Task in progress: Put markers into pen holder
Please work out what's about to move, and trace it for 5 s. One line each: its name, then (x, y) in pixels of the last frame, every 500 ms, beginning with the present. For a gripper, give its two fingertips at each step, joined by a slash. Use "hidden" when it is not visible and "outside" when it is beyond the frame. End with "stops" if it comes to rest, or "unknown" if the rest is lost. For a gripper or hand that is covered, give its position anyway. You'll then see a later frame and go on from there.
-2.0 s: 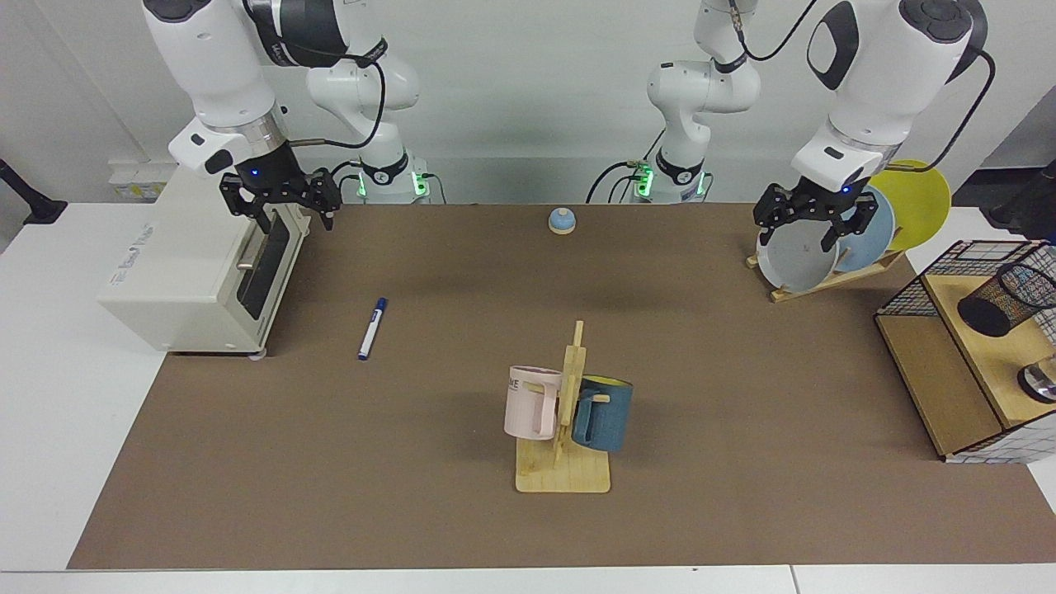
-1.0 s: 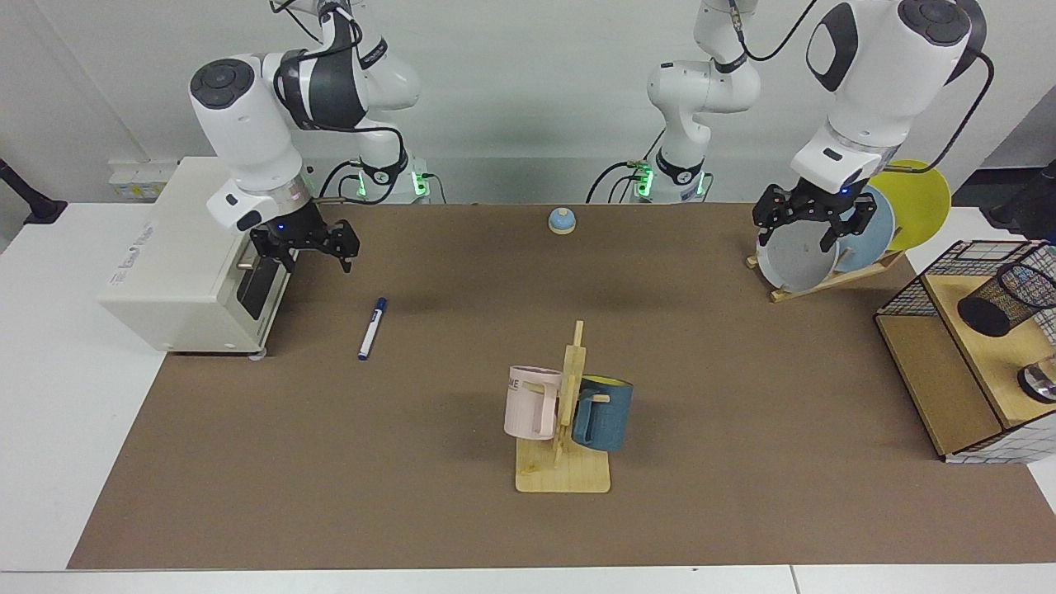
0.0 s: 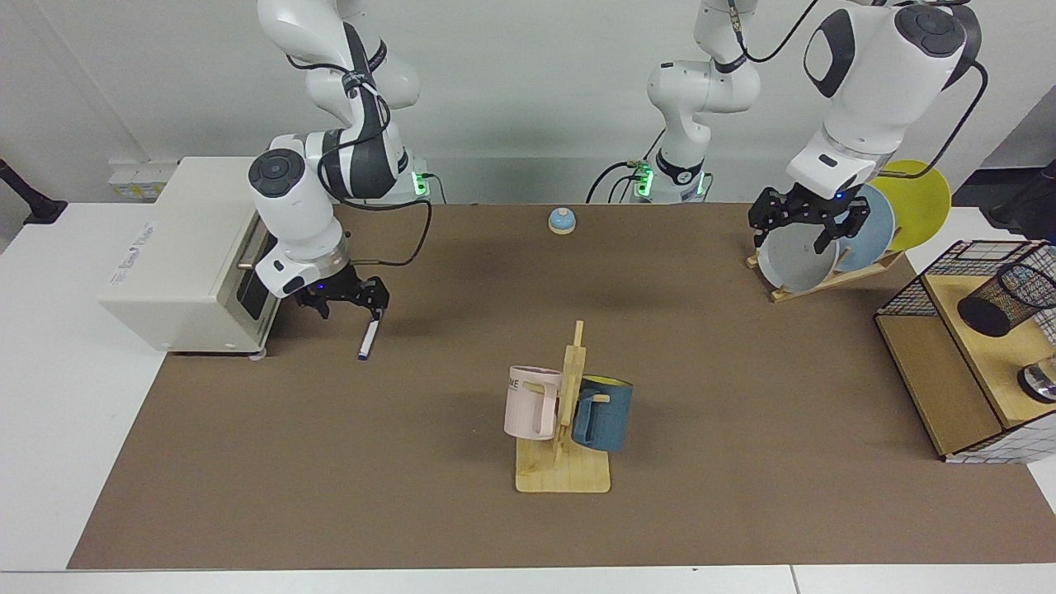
white marker with blue cap: (373, 328) (373, 328) (367, 328) (373, 325) (409, 297) (464, 266) (516, 246) (542, 237) (563, 232) (581, 227) (589, 223)
robot's left gripper: (759, 245)/(815, 251) (757, 245)/(813, 251) (757, 246)/(813, 251) (754, 246)/(810, 252) (750, 241)/(807, 256) (734, 233)/(783, 263) (698, 223)/(731, 263) (638, 203)/(653, 244) (612, 196)/(619, 235) (606, 201)/(614, 238) (604, 207)/(611, 234)
robot's right gripper: (336, 330)/(382, 333) (346, 343)/(383, 347) (355, 346)/(370, 348) (364, 347)/(371, 349) (388, 314)/(396, 317) (446, 279)/(452, 284) (491, 255)/(494, 262) (530, 246)/(531, 253) (546, 241)/(547, 248) (556, 236)/(557, 243) (562, 232)/(564, 239)

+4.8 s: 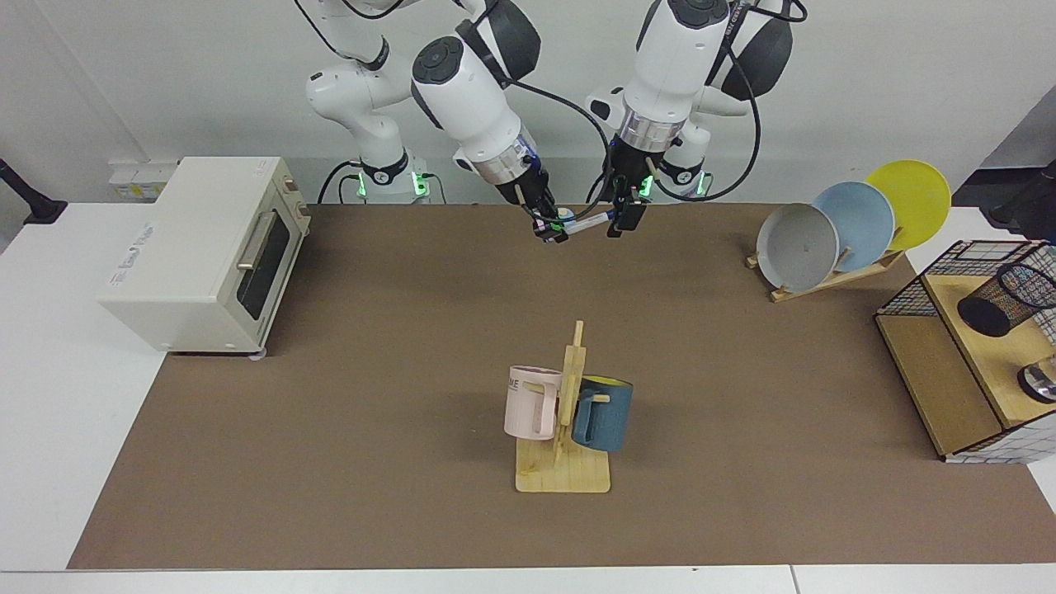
white marker with blue cap: (589, 223) (589, 223) (592, 221) (594, 221) (594, 226) (647, 241) (731, 252) (805, 249) (844, 245) (936, 243) (988, 244)
robot's left gripper: (604, 203)/(612, 236) (605, 216)/(609, 230) (606, 220)/(608, 227) (610, 221)/(613, 229) (615, 223)/(618, 230) (659, 232)/(663, 239) (754, 238)/(759, 245) (831, 232)/(836, 239) (897, 226)/(903, 233) (973, 222)/(979, 230) outside
robot's right gripper: (563, 232)/(564, 239) (562, 232)/(564, 239) (560, 226)/(565, 244) (502, 217)/(527, 247) (374, 230)/(416, 245) (309, 247)/(362, 249) (286, 260)/(340, 263) (282, 257)/(336, 261) (283, 235)/(337, 238) (276, 239)/(332, 240) (274, 241)/(330, 243)

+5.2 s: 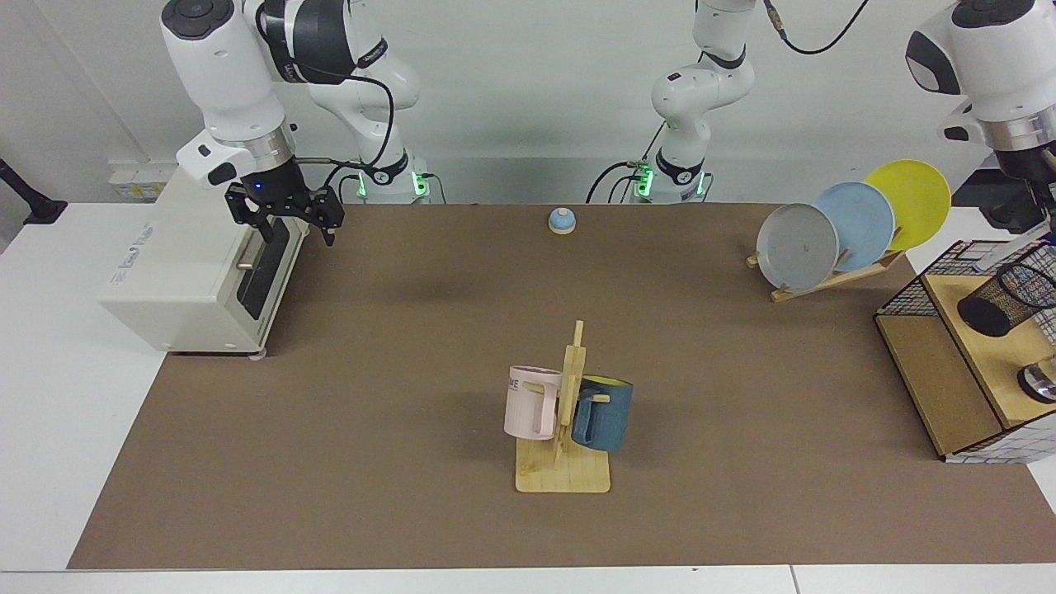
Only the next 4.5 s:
white marker with blue cap: (1013, 244) (1053, 269) (1048, 278) (1021, 291) (1008, 284) (1016, 292) stops
robot's left gripper: outside outside outside outside (1032, 240)/outside (901, 256)/(965, 282) (808, 260)/(873, 272) (787, 246)/(849, 252) (778, 244)/(839, 247) (772, 240)/(833, 244)

